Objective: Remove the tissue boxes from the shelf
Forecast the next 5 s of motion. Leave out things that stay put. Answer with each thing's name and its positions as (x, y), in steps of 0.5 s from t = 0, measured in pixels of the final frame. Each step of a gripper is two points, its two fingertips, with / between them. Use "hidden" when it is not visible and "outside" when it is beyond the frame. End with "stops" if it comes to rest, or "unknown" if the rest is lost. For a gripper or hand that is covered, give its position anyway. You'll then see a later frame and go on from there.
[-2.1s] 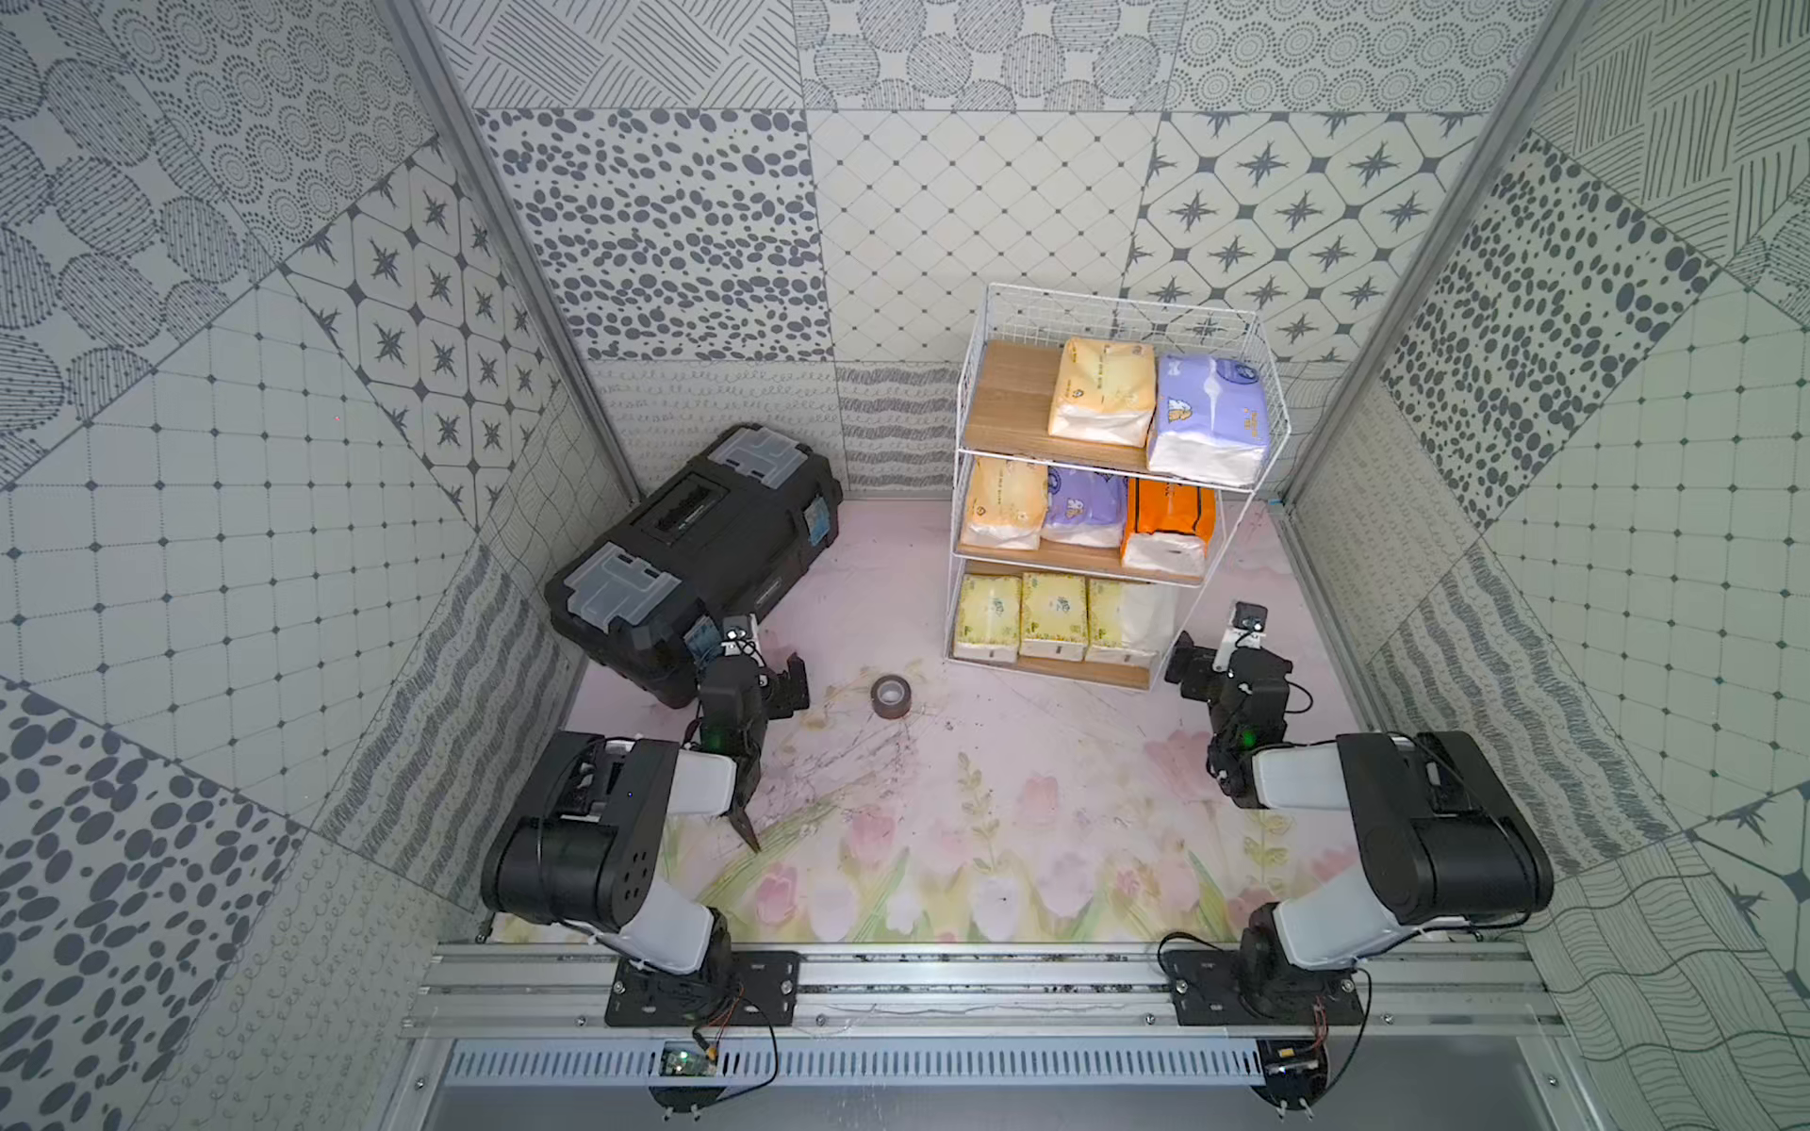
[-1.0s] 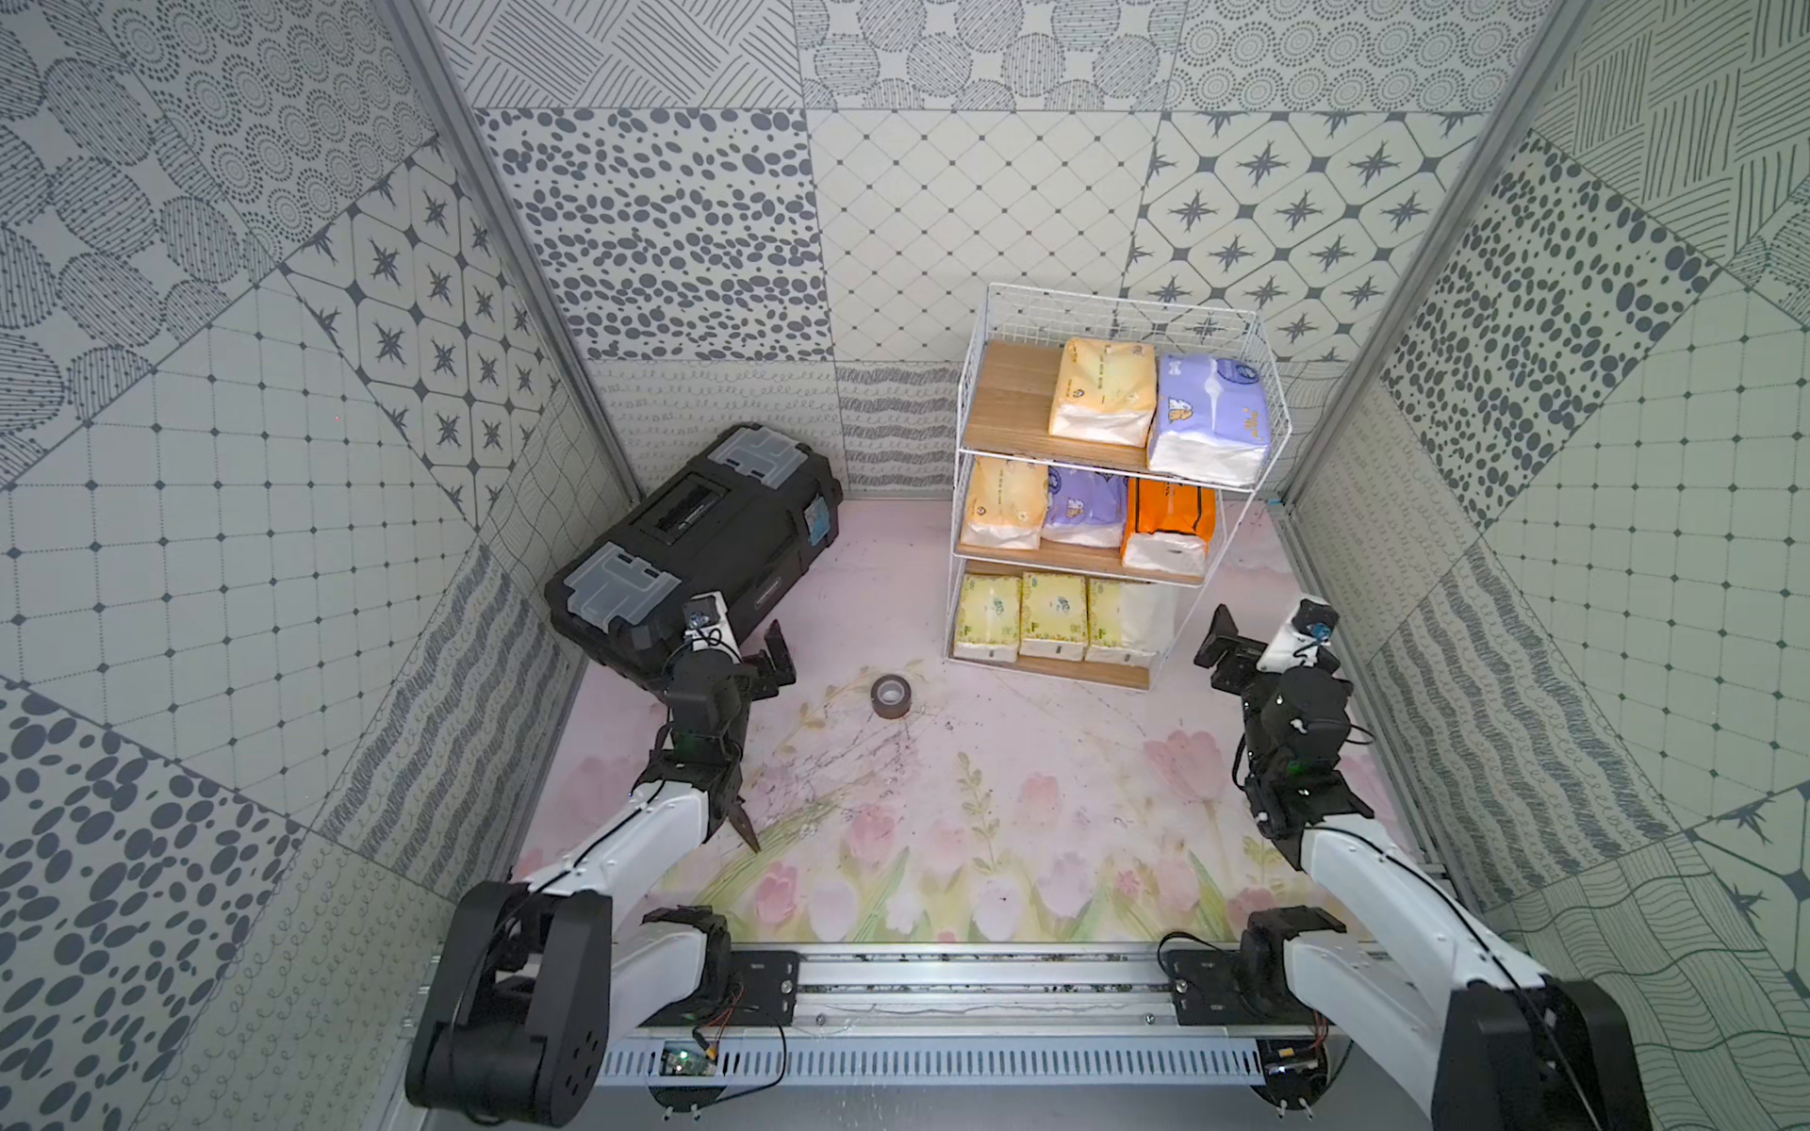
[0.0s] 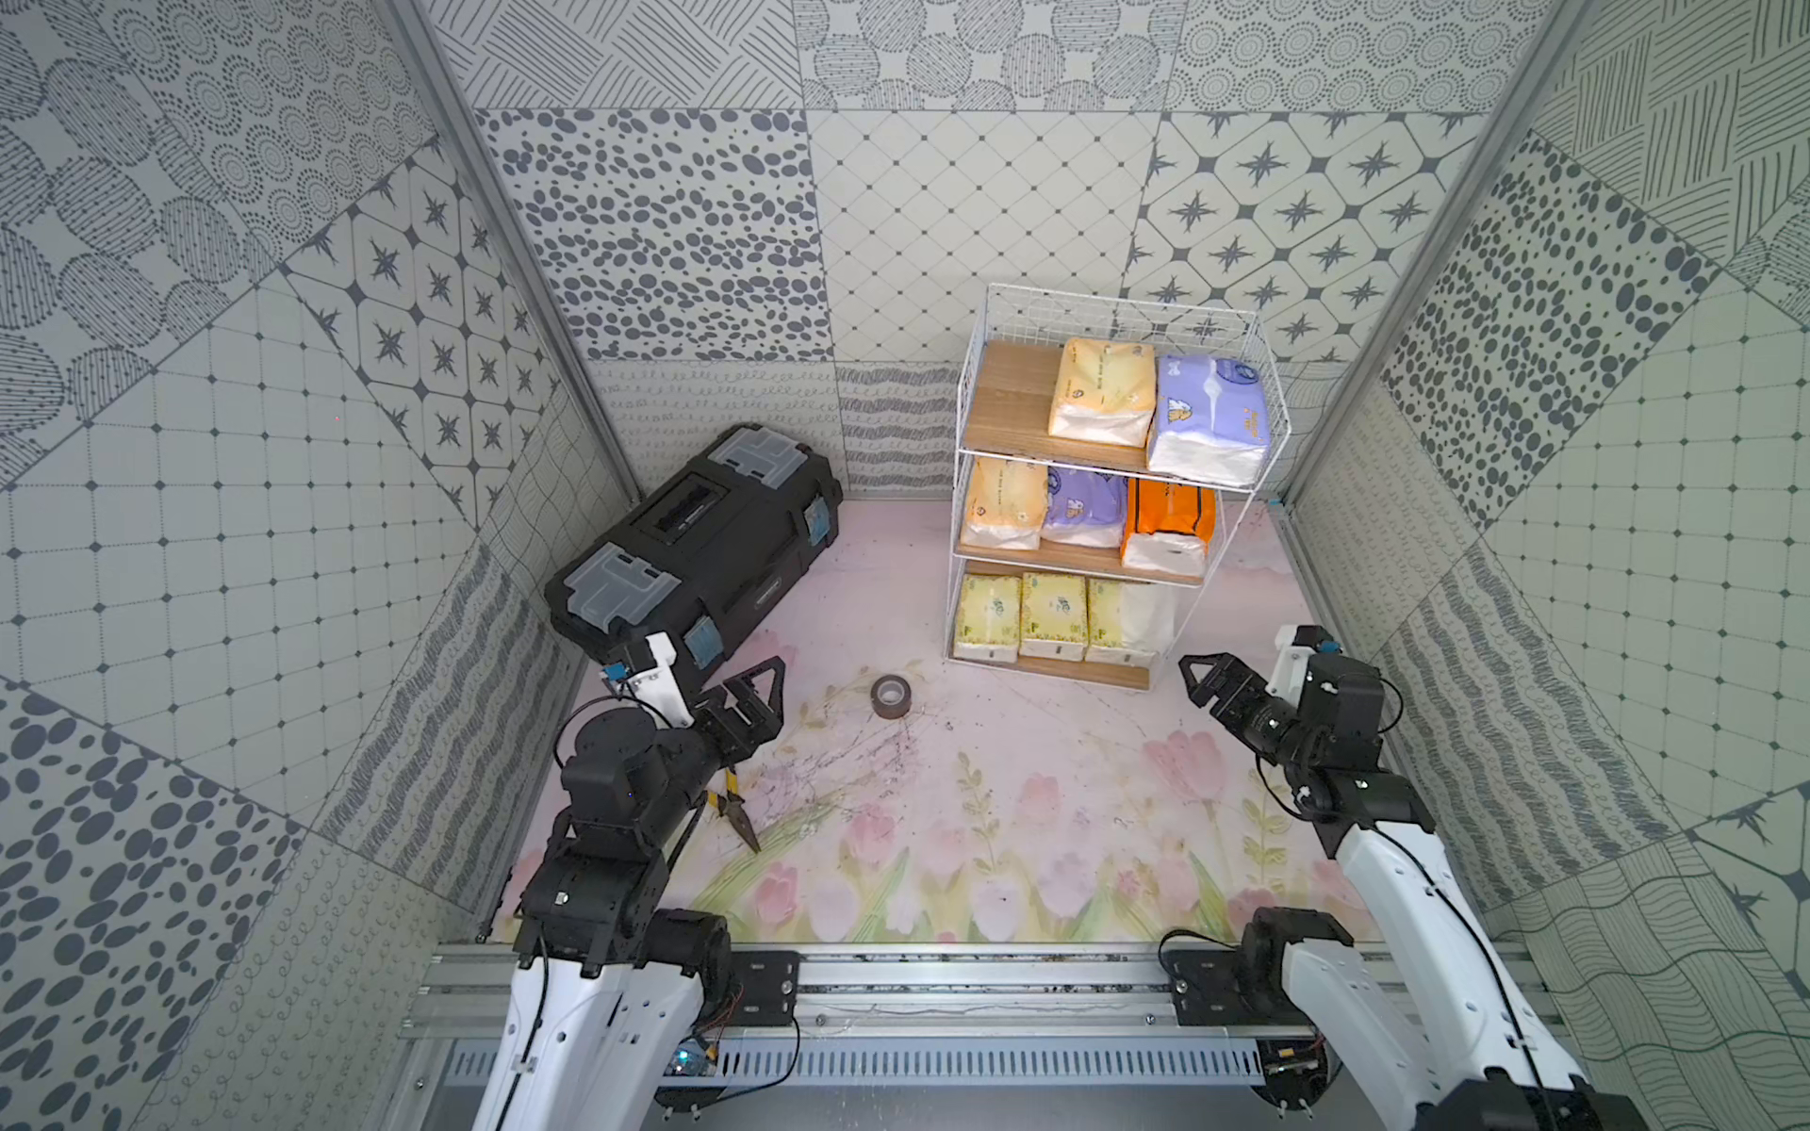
light orange tissue pack: (1106, 390) (1106, 390) (1106, 390) (1106, 390) (1106, 390) (1106, 390) (1109, 390) (1101, 396) (1092, 412) (1082, 426) (1074, 439)
robot's left gripper: (724, 685)/(780, 661) (799, 659)/(841, 644) (875, 634)/(914, 634) (969, 575)/(1016, 585) (1046, 456)/(1102, 465) (1063, 393)/(1122, 402) (1051, 382)/(1099, 388) (1066, 385)/(1071, 386) (1073, 389)/(1074, 390) (1032, 436)/(1033, 436) (1023, 446)/(1024, 446)
robot's right gripper: (1183, 660)/(1224, 695) (1183, 632)/(1208, 658) (1187, 621)/(1205, 645) (1192, 620)/(1212, 647) (1217, 641)/(1244, 661) (1217, 653)/(1243, 675) (1217, 659)/(1243, 679) (1216, 665)/(1241, 686) (1223, 653)/(1245, 671) (1215, 601)/(1222, 622) (1088, 503)/(1101, 537)

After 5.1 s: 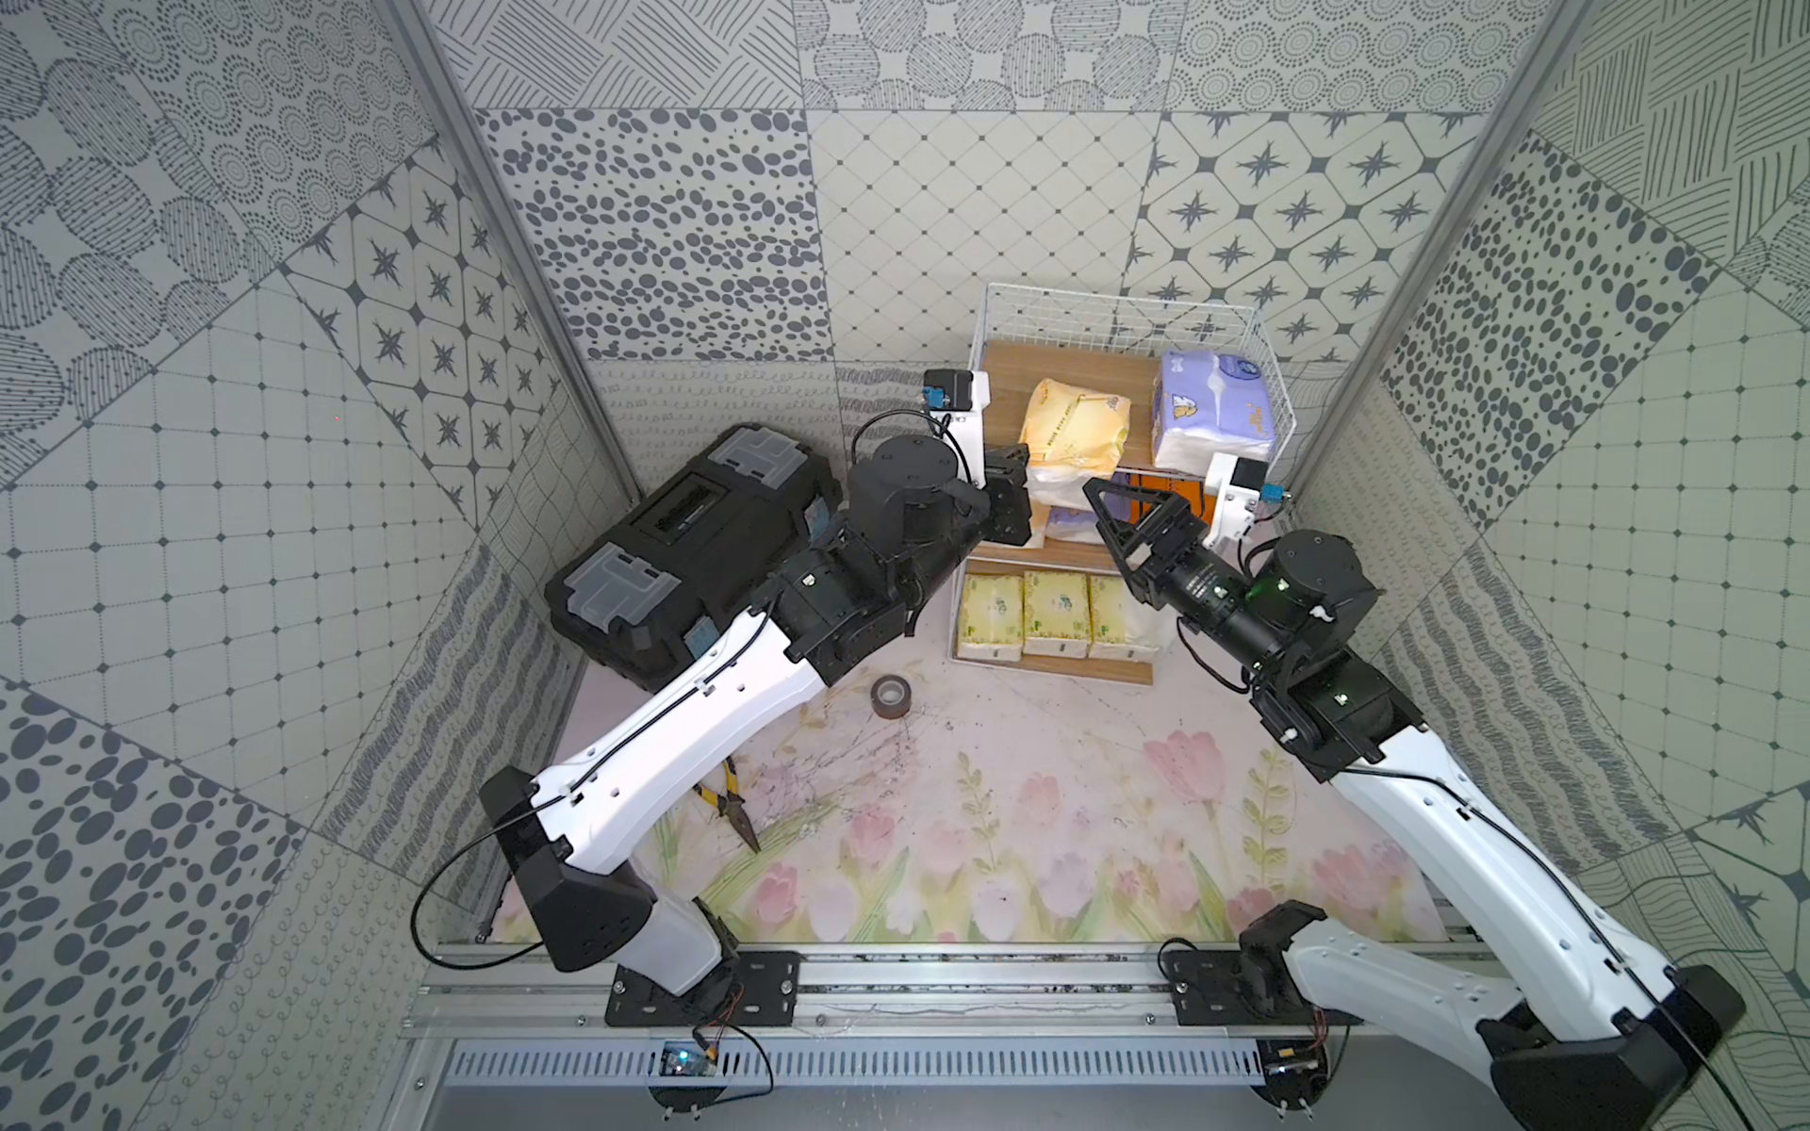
light orange tissue pack: (1072, 441) (1066, 447) (1067, 460) (1026, 557) (970, 708) (905, 811) (884, 804) (865, 797) (853, 796) stops
robot's left gripper: (1023, 446)/(1024, 447) (1018, 452)/(1023, 453) (963, 462)/(1030, 467) (845, 549)/(903, 546) (812, 704)/(857, 682) (808, 775)/(849, 745) (793, 789)/(833, 756) (795, 795)/(837, 762) (796, 786)/(837, 753) (822, 741)/(862, 713) (938, 625)/(982, 613)
robot's right gripper: (1088, 486)/(1099, 522) (1086, 454)/(1088, 484) (1090, 465)/(1090, 477) (1078, 550)/(1079, 555) (997, 738)/(1005, 740) (923, 810)/(934, 815) (879, 799)/(916, 817) (912, 797)/(942, 804) (871, 803)/(886, 806) (934, 759)/(957, 763) (1084, 683)/(1111, 693)

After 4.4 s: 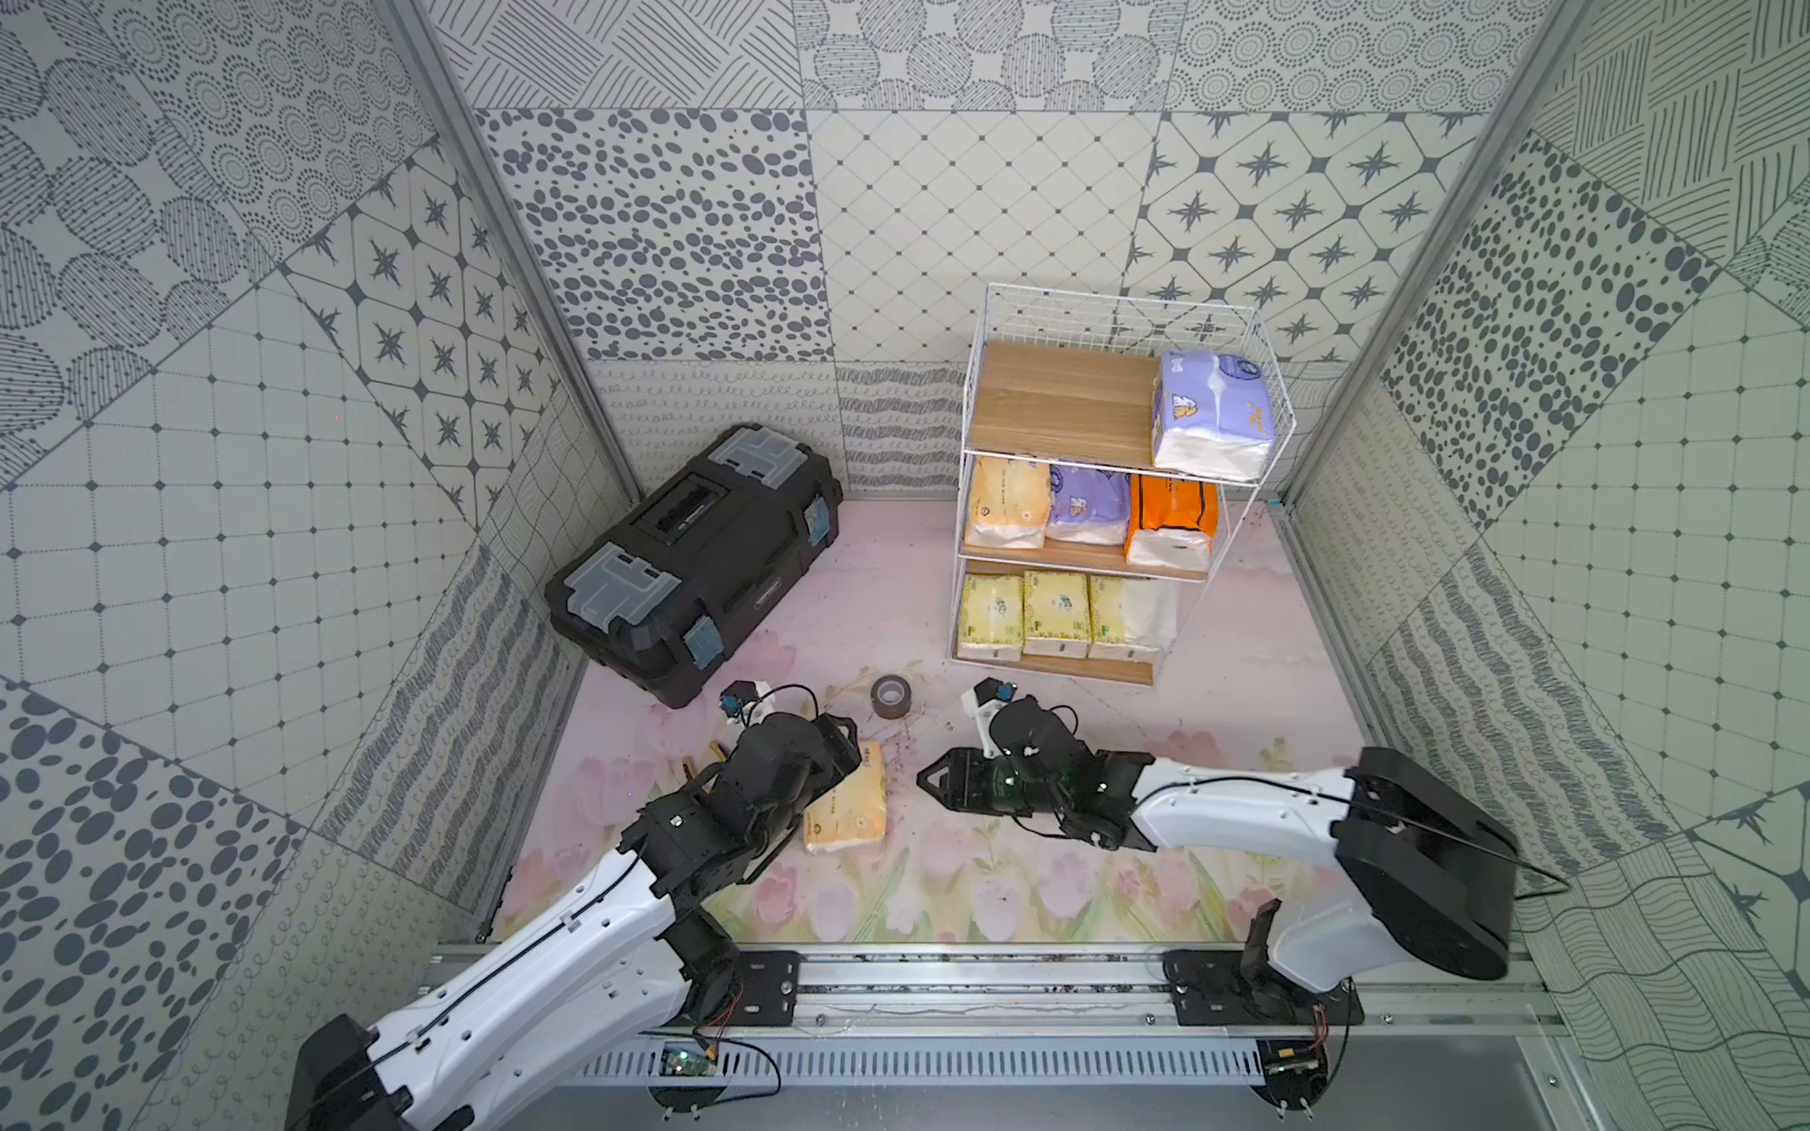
purple tissue pack: (1210, 416) (1210, 416) (1210, 416) (1210, 416) (1211, 416) (1213, 416) (1201, 421) (1164, 442) (1142, 458) (1134, 464) (1125, 502)
robot's left gripper: (815, 750)/(856, 719) (914, 641)/(957, 626) (1068, 504)/(1121, 507) (1139, 424)/(1196, 432) (1157, 412)/(1197, 415) (1168, 413)/(1181, 414) (1162, 413)/(1162, 413) (1113, 447)/(1114, 447) (1092, 469)/(1092, 469) (1080, 480)/(1086, 480) (1011, 501)/(1054, 504)
robot's right gripper: (918, 778)/(940, 781) (1072, 684)/(1099, 693) (1123, 676)/(1150, 686) (1130, 676)/(1158, 687) (1132, 676)/(1159, 687) (1136, 676)/(1163, 687) (1157, 630)/(1185, 646) (1171, 557)/(1191, 587) (1177, 491)/(1182, 529) (1162, 488)/(1161, 508) (1157, 517)/(1158, 527)

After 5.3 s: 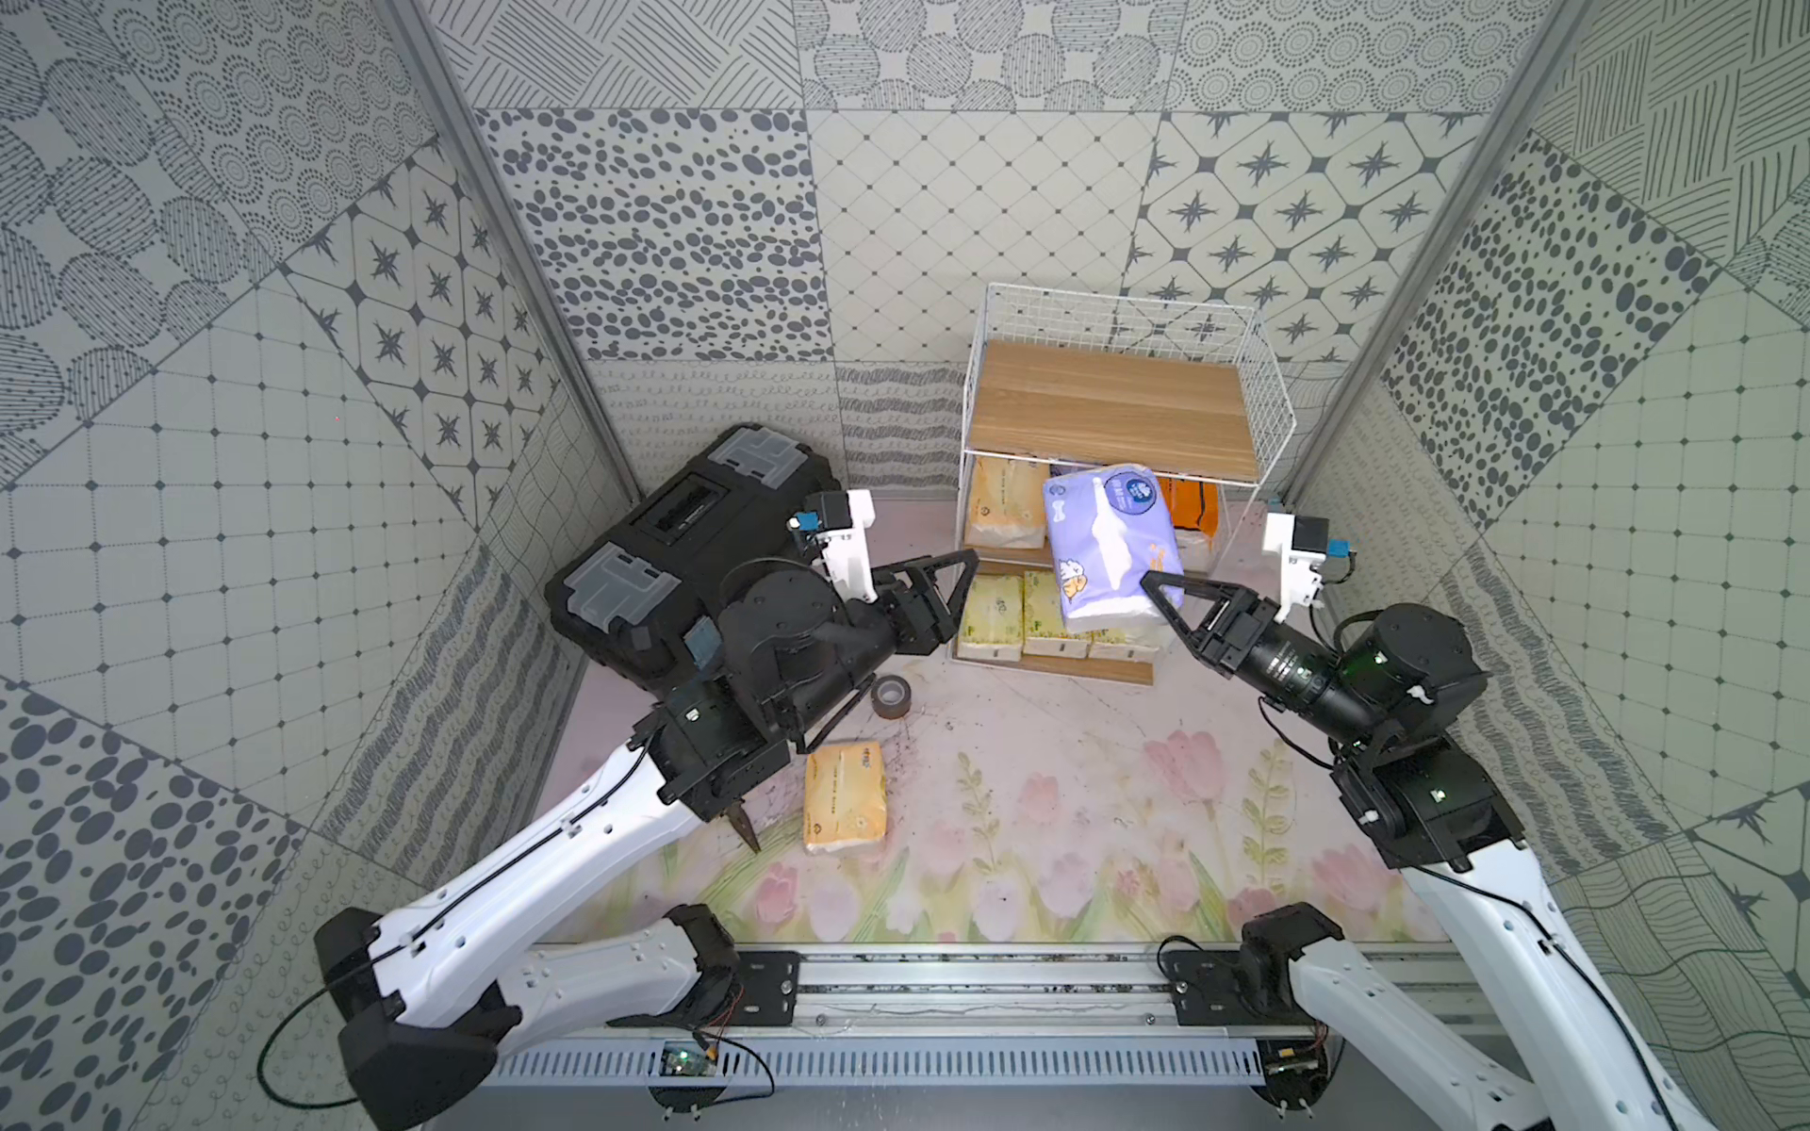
light orange tissue pack: (843, 795) (843, 795) (843, 795) (843, 795) (843, 795) (838, 796) (814, 801) (797, 805) stops
purple tissue pack: (1114, 546) (981, 755) (972, 779) (956, 772) (953, 773) (933, 780) (896, 792) (879, 794) stops
robot's left gripper: (933, 556)/(972, 553) (852, 686)/(885, 668) (832, 726)/(862, 701) (839, 725)/(870, 699) (867, 726)/(899, 703) (872, 730)/(903, 709) (863, 725)/(894, 704) (863, 709)/(891, 689) (948, 638)/(977, 619) (1003, 562)/(1029, 536) (1004, 538)/(1019, 518)
robot's right gripper: (1145, 579)/(1147, 584) (1021, 761)/(1032, 763) (985, 784)/(998, 790) (999, 772)/(1040, 789) (990, 750)/(1016, 757) (955, 787)/(971, 789) (915, 801)/(928, 802) (922, 781)/(946, 784) (1057, 697)/(1089, 707) (1095, 693)/(1130, 706) (1111, 694)/(1145, 707)

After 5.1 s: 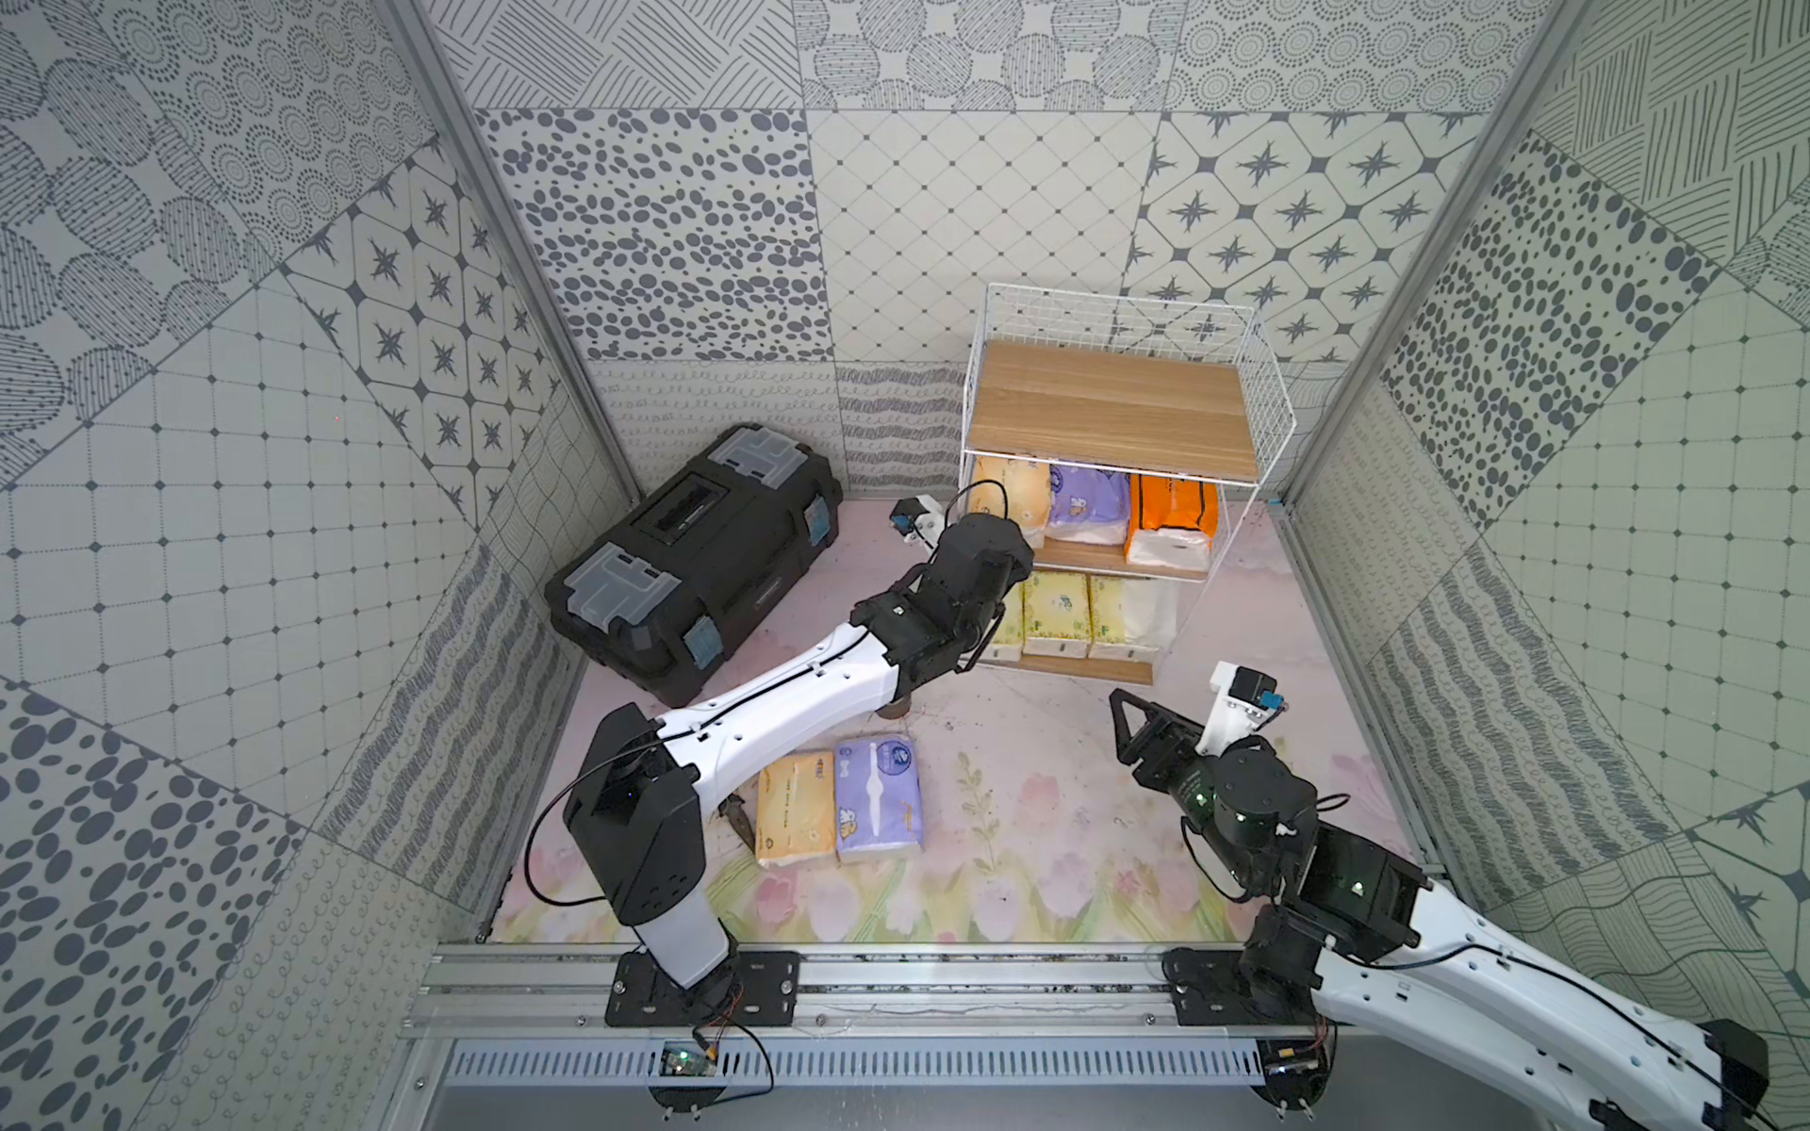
light orange tissue pack: (1007, 500) (1007, 500) (1004, 513) (1001, 529) (1001, 534) (998, 537) (1020, 584) (1008, 685) (978, 773) stops
robot's left gripper: (1002, 538)/(1016, 519) (1006, 529)/(1007, 528) (995, 539)/(996, 539) (991, 568)/(991, 568) (987, 578)/(987, 578) (977, 592)/(989, 572) (926, 623)/(953, 589) (880, 688)/(913, 657) (874, 724)/(907, 689) stops
robot's right gripper: (1113, 694)/(1147, 707) (1114, 700)/(1150, 713) (1090, 653)/(1126, 676) (1043, 580)/(1065, 616) (1021, 541)/(1037, 573) (1013, 549)/(1020, 562) (1038, 576)/(1042, 582) (1033, 688)/(1040, 691) (992, 780)/(1002, 783) stops

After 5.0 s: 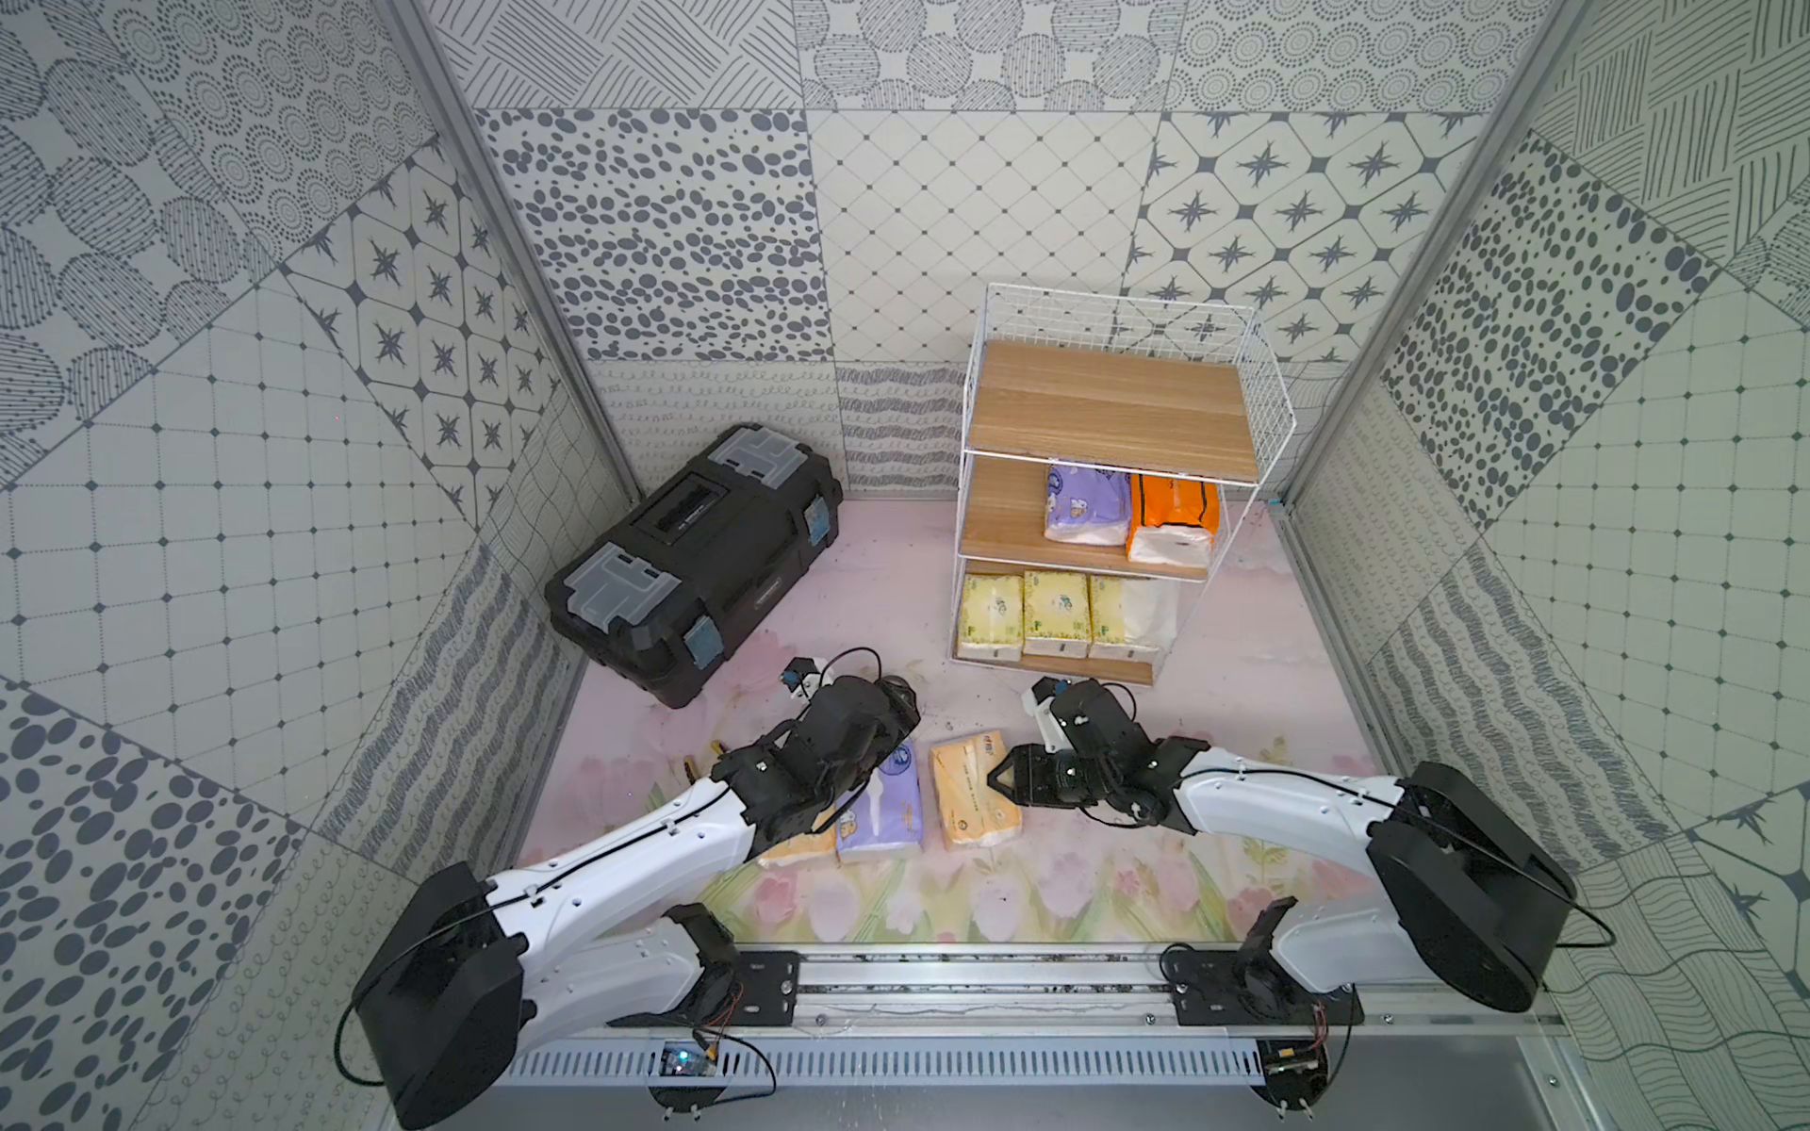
light orange tissue pack: (795, 806) (770, 808) (740, 812) stops
purple tissue pack: (877, 795) (852, 798) (822, 800) stops
light orange tissue pack: (976, 786) (931, 796) (902, 797) stops
yellow-handled pliers: (727, 797) (712, 796) (689, 795) (686, 795) hidden hidden hidden hidden hidden hidden hidden
robot's left gripper: (884, 722)/(916, 687) (883, 719)/(915, 685) (878, 712)/(909, 680) (919, 692)/(950, 670) (1029, 579)/(1060, 567) (1059, 516)/(1098, 511) (1057, 518)/(1090, 514) (1059, 514)/(1066, 513) (1053, 517)/(1053, 517) (1025, 539)/(1030, 538) (1009, 559)/(1032, 541)
robot's right gripper: (987, 782)/(1012, 784) (943, 797)/(964, 798) (914, 786)/(944, 788) (1057, 701)/(1090, 710) (1109, 702)/(1146, 714) (1118, 701)/(1155, 714) (1121, 703)/(1158, 716) (1123, 705)/(1159, 718) (1122, 707)/(1158, 720) (1113, 685)/(1149, 701) (1113, 639)/(1147, 657)

